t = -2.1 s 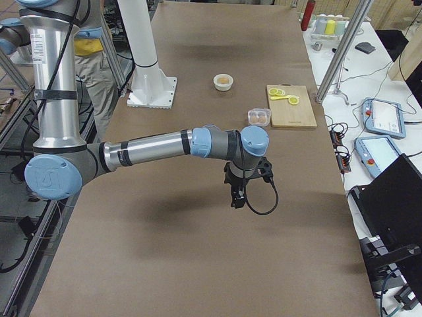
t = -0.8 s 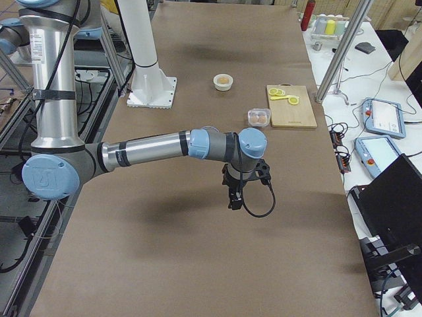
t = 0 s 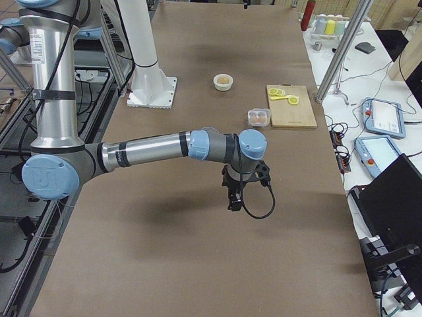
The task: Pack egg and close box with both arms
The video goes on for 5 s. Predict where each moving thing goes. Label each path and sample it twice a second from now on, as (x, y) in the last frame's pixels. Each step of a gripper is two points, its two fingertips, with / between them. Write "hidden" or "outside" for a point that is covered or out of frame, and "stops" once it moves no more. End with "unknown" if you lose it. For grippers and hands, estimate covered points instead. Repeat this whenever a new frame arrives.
robot's left gripper: (248, 9)/(245, 12) (248, 25)/(244, 28) (245, 39)/(241, 43) (239, 50)/(237, 54) (233, 58)/(233, 62) (230, 64)/(231, 68) (230, 70)/(230, 75) (228, 74)/(228, 80) (226, 76)/(225, 82) stops

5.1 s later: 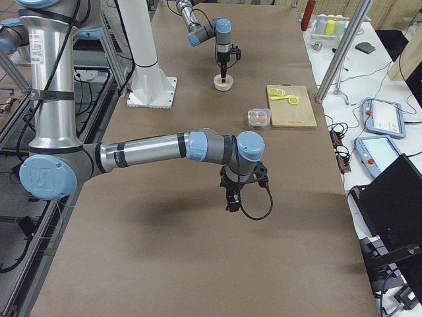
brown egg: (223, 80) (223, 80) (224, 80) (223, 81) (223, 83) (222, 83) (222, 83) (223, 81) (224, 78) (227, 76) (236, 79)
robot's left gripper: (224, 78)/(223, 85) (223, 79)/(223, 85) (221, 81)/(221, 87) (221, 82)/(220, 88) (221, 83)/(220, 88) (221, 84)/(221, 89) (222, 85)/(221, 89) (222, 86)/(222, 89) (224, 84)/(223, 87) (228, 77)/(227, 80) (237, 77)/(236, 80)

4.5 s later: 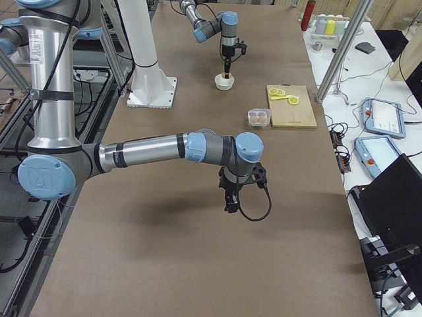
brown egg: (226, 75) (235, 79) (244, 83) (250, 87) (254, 92) (250, 100) (245, 105) (249, 105) (258, 103) stops
robot's left gripper: (227, 78)/(226, 81) (236, 77)/(235, 79) (246, 84)/(246, 87) (253, 89)/(253, 92) (257, 93)/(258, 96) (250, 102)/(250, 105) (243, 108)/(243, 112) (251, 106)/(251, 109) (258, 104)/(259, 107) stops

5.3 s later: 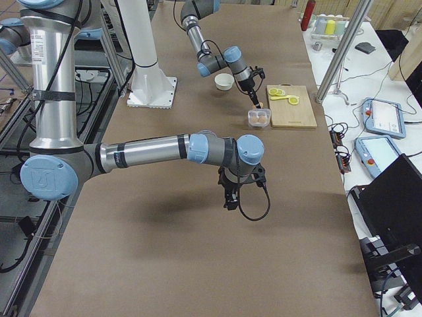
brown egg: (258, 106) (256, 110) (254, 114) (253, 114) (253, 114) (253, 114) (253, 114) hidden hidden hidden hidden
robot's left gripper: (258, 107)/(259, 110) (257, 107)/(259, 111) (256, 105)/(259, 111) (253, 95)/(256, 103) (248, 71)/(248, 79) (244, 47)/(242, 54) (239, 30)/(235, 38) (235, 23)/(230, 29) (231, 20)/(226, 26) (230, 17)/(226, 22) (230, 17)/(226, 22)
robot's right gripper: (221, 185)/(226, 207) (221, 185)/(226, 207) (221, 185)/(226, 207) (221, 185)/(227, 206) (221, 184)/(227, 206) (225, 179)/(231, 200) (234, 157)/(240, 177) (241, 134)/(246, 151) (249, 132)/(250, 138) (254, 131)/(254, 133) (257, 122)/(257, 123)

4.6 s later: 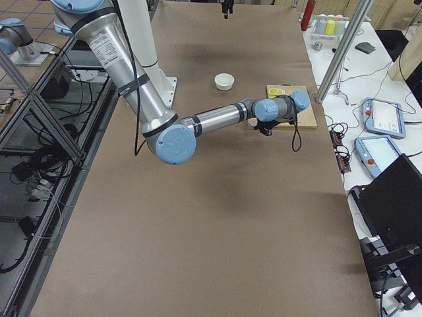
robot's left gripper: (230, 17)/(226, 22) (230, 17)/(226, 22) (230, 17)/(226, 22) (230, 17)/(226, 22) (231, 12)/(225, 17) (229, 9)/(225, 13) (231, 3)/(227, 7) outside outside stops
robot's right gripper: (255, 130)/(255, 131) (258, 122)/(258, 122) (259, 118)/(260, 118) (264, 107)/(264, 107) (271, 108)/(272, 111) (276, 117)/(280, 131) (274, 143)/(280, 162) (271, 171)/(278, 190) (268, 196)/(278, 218) (245, 207)/(254, 230) (228, 204)/(233, 227)

